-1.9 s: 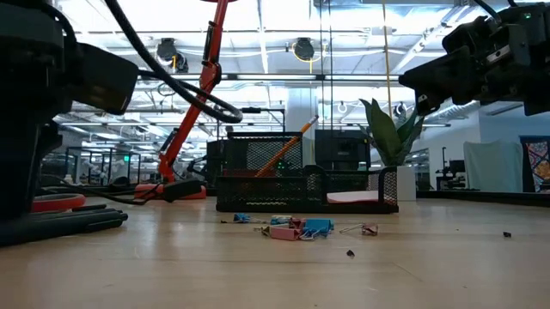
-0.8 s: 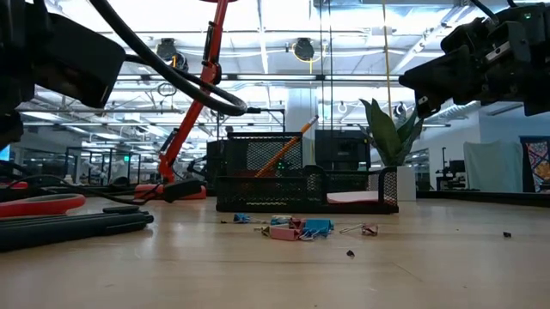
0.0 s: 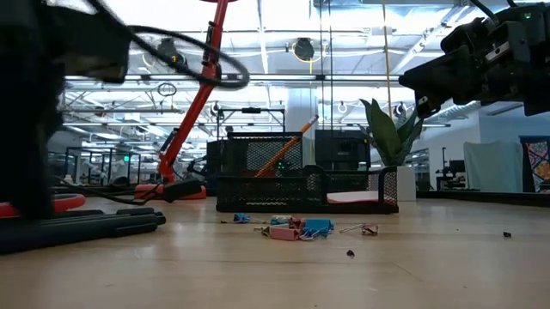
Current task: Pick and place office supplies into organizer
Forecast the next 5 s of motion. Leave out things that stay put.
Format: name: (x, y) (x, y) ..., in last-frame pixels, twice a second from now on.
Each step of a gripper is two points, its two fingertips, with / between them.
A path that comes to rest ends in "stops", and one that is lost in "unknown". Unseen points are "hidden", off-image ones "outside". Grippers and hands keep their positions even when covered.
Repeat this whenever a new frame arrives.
black pen: (33, 218) (33, 219) (33, 219) (33, 219) (33, 219) (33, 220) (34, 222) (144, 87) (243, 58) (291, 72) (279, 99)
black pen: (76, 221) (76, 221) (76, 221) (76, 221) (76, 221) (76, 221) (94, 228) (99, 230) stops
black pen: (60, 227) (60, 227) (60, 227) (60, 227) (60, 227) (60, 227) (55, 236) stops
black pen: (69, 235) (69, 235) (69, 235) (69, 235) (69, 235) (69, 235) (82, 245) stops
robot's left gripper: (47, 211)/(42, 212) (23, 205)/(14, 203) (48, 177)/(37, 165) (3, 194)/outside outside outside outside (146, 98)/(145, 95) (276, 38)/(277, 37) (304, 76)/(306, 75) (281, 108)/(282, 107)

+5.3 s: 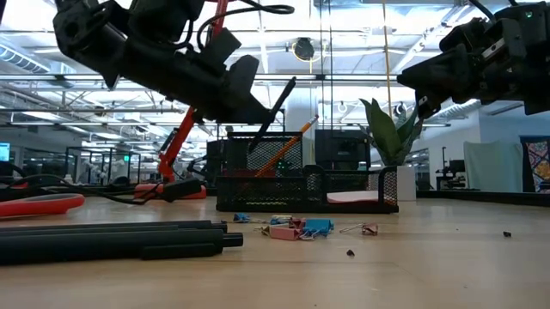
black pen: (272, 115) (272, 118) (278, 115) (275, 123) (276, 127) (276, 128) (278, 133) (281, 142) (284, 151) stops
robot's left gripper: (271, 120)/(273, 119) (270, 123)/(272, 122) (275, 121)/(277, 121) (273, 128)/(275, 127) (274, 132)/(275, 132) (275, 132)/(276, 132) (273, 134)/(275, 133) (271, 135)/(276, 134) (274, 136)/(278, 134) (280, 105)/(282, 104) (168, 30)/(162, 18)

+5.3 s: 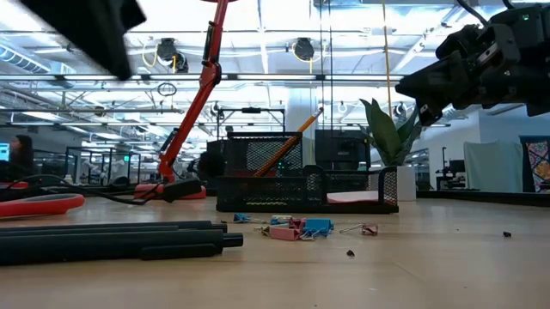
black pen: (99, 230) (99, 230) (100, 230) (106, 231) (129, 226) (142, 219) (143, 219) (142, 220) (141, 221) (154, 220) (168, 219)
robot's left gripper: (131, 76)/(118, 65) (103, 200)/(90, 204) (61, 199)/(42, 200) (68, 242)/(49, 249) (110, 234)/(102, 242) (121, 228)/(122, 235) (160, 189)/(157, 195) (174, 193)/(167, 200) (153, 228)/(142, 240) (162, 234)/(154, 240) (185, 221)/(183, 223)
robot's right gripper: (400, 110)/(396, 114) (400, 124)/(397, 127) stops

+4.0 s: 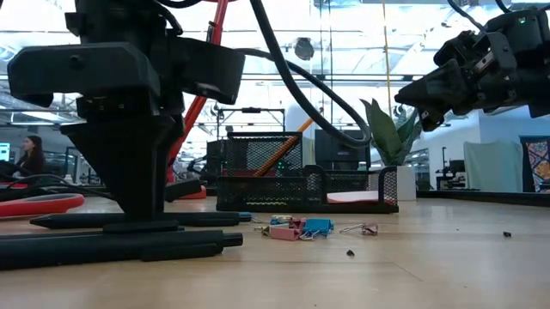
black pen: (141, 221) (154, 220) (168, 219) (247, 66) (287, 49) (289, 102) (271, 122) (266, 127) (266, 128) (266, 130) (268, 137)
robot's left gripper: (153, 228)/(142, 240) (162, 234)/(154, 240) (185, 221)/(183, 223) (263, 39)/(263, 37) (305, 36)/(307, 36) (286, 109)/(287, 108) (268, 124)/(270, 124) (270, 120)/(272, 120) (268, 126)/(269, 126) (269, 126)/(270, 126) (268, 134)/(269, 133)
robot's right gripper: (399, 120)/(396, 123) (399, 120)/(396, 124) (399, 120)/(396, 124) (397, 121)/(395, 124) (397, 121)/(395, 124) (398, 122)/(395, 126) (396, 113)/(393, 117) (396, 109)/(393, 112) stops

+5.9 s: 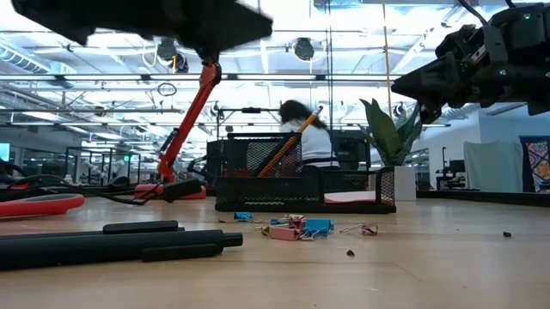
black pen: (52, 240) (52, 240) (52, 240) (52, 240) (52, 240) (52, 240) (56, 238) (72, 229) (82, 223) stops
black pen: (86, 250) (86, 250) (86, 250) (86, 250) (86, 250) (95, 258) (133, 249) (140, 234) (134, 227) stops
robot's left gripper: (270, 34)/(272, 24) (195, 25)/outside (117, 60)/(55, 9) (43, 107)/outside outside outside (53, 282)/outside (104, 267)/(53, 272) (132, 62)/(107, 37) (133, 161)/(117, 158) (146, 172)/(122, 173)

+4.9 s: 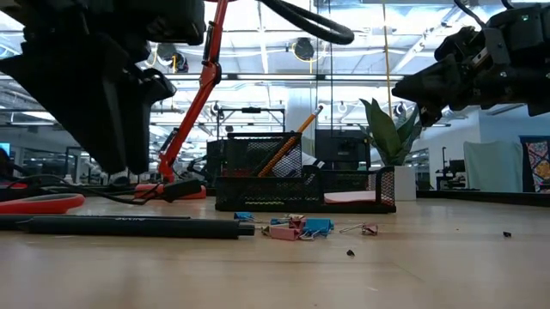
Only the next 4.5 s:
black pen: (82, 223) (82, 223) (74, 221) (72, 221) (70, 222) (98, 211) (187, 145) (299, 28) (306, 46) (286, 99)
black pen: (134, 227) (134, 227) (126, 228) (126, 228) (118, 231) (105, 234) stops
robot's left gripper: (144, 169)/(120, 167) (151, 185)/(125, 192) (137, 221)/(107, 236) (101, 235)/(65, 248) (97, 242)/(94, 242) (131, 221)/(129, 221) (211, 131)/(210, 132) (330, 4)/(329, 3) (315, 39)/(315, 39) (294, 89)/(293, 89)

